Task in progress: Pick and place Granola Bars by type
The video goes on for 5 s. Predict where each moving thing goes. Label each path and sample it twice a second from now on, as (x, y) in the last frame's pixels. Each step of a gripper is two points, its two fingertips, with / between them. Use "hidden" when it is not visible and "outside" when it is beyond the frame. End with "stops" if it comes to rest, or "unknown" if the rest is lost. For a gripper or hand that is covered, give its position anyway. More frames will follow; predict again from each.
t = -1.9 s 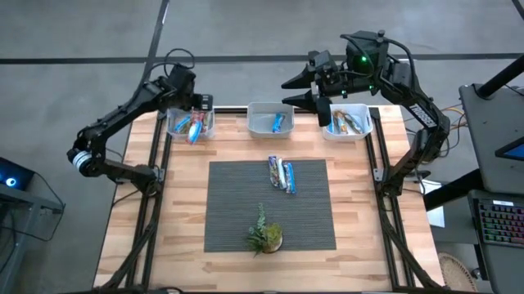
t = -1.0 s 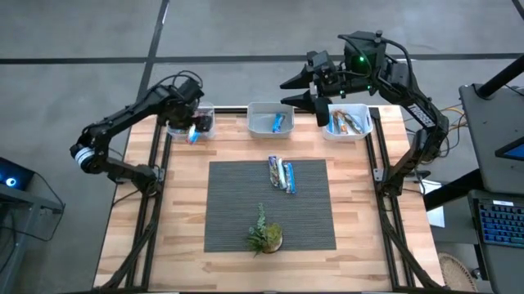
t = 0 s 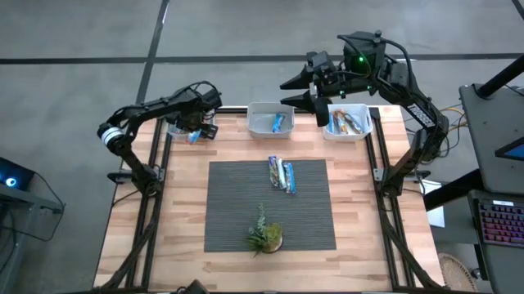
robot's left gripper: (187, 131)/(199, 136) (186, 131)/(197, 136) (187, 132)/(198, 137) (188, 133)/(199, 138) (188, 135)/(195, 139) (190, 134)/(196, 136) (190, 134)/(195, 137) (191, 135)/(194, 136) (190, 130)/(193, 131) (189, 119)/(193, 120) (191, 115)/(195, 116)

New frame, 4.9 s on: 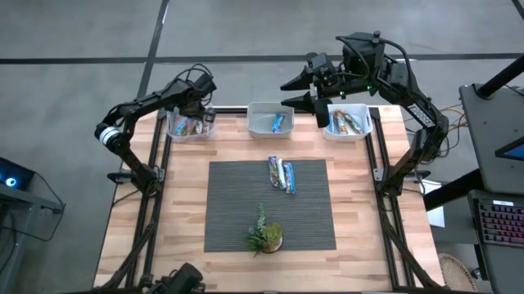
robot's left gripper: (191, 115)/(195, 116) (190, 115)/(196, 117) (203, 123)/(203, 123) (228, 130)/(228, 130) (232, 127)/(232, 127) (235, 132)/(235, 132) (231, 140)/(231, 140) (231, 142)/(231, 142) (229, 144)/(229, 144) (221, 146)/(221, 146) (217, 147)/(217, 147)
robot's right gripper: (282, 103)/(281, 90) (282, 103)/(281, 90) (282, 103)/(281, 90) (284, 107)/(283, 94) (292, 116)/(291, 110) (301, 123)/(301, 123) (306, 133)/(306, 133) (298, 148)/(298, 148) (295, 157)/(295, 157) (290, 173)/(297, 169) (285, 175)/(298, 170)

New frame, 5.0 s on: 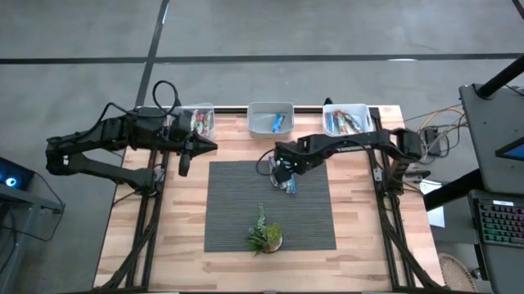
blue granola bar: (289, 177) (289, 177) (289, 177) (289, 177) (286, 171) (279, 150) (272, 123) (270, 119) stops
robot's right gripper: (285, 175)/(298, 170) (286, 172)/(298, 167) (286, 176)/(296, 171) (288, 176)/(296, 173) (291, 175)/(293, 174) (278, 149)/(279, 149) (276, 110)/(277, 110) (277, 107)/(278, 107) (264, 111)/(265, 110) (265, 110)/(266, 109) (264, 112)/(271, 110)

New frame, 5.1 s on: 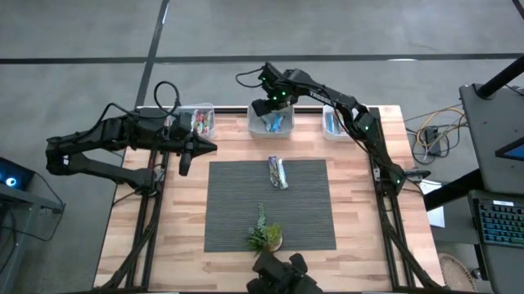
robot's right gripper: (264, 112)/(271, 110) (265, 113)/(272, 111) (271, 113)/(272, 113) (270, 111)/(270, 111) (266, 119)/(266, 119) (269, 149)/(269, 149) (268, 164)/(268, 164) (279, 159)/(279, 159) (286, 158)/(286, 158) (283, 158)/(283, 158) (281, 159)/(281, 159)

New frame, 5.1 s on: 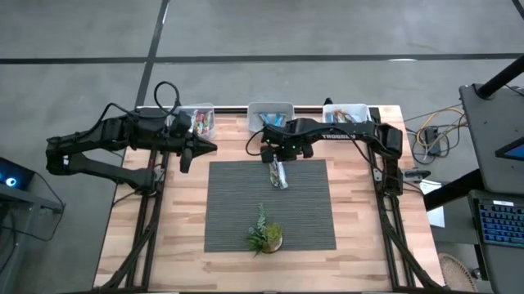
white granola bar: (282, 173) (282, 173) (282, 173) (284, 173) (285, 173) (286, 173) (287, 174) (289, 173) (295, 161) (303, 147) (314, 132)
robot's right gripper: (281, 159)/(281, 159) (277, 165)/(285, 164) (276, 166)/(288, 163) (278, 170)/(289, 167) (282, 171)/(292, 168) (284, 170)/(293, 168) (284, 173)/(293, 170) (287, 172)/(291, 171) (290, 171)/(293, 170) (291, 157)/(294, 155) (310, 125)/(312, 124)

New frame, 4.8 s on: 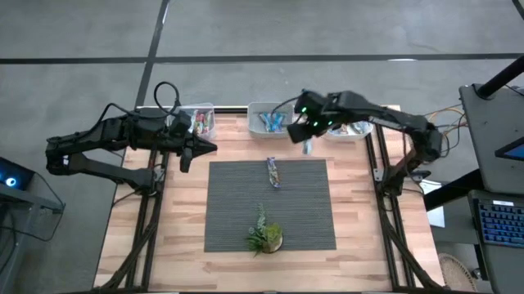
white granola bar: (308, 138) (323, 124) (338, 111) (345, 106) (346, 106) (344, 111) (342, 117) (341, 119) (340, 119) (337, 122) (337, 123)
robot's right gripper: (302, 136)/(304, 135) (319, 116)/(321, 116) (334, 105)/(336, 105) (346, 100)/(348, 100) (344, 104)/(346, 104) (340, 109)/(342, 109) (337, 116)/(339, 116) stops

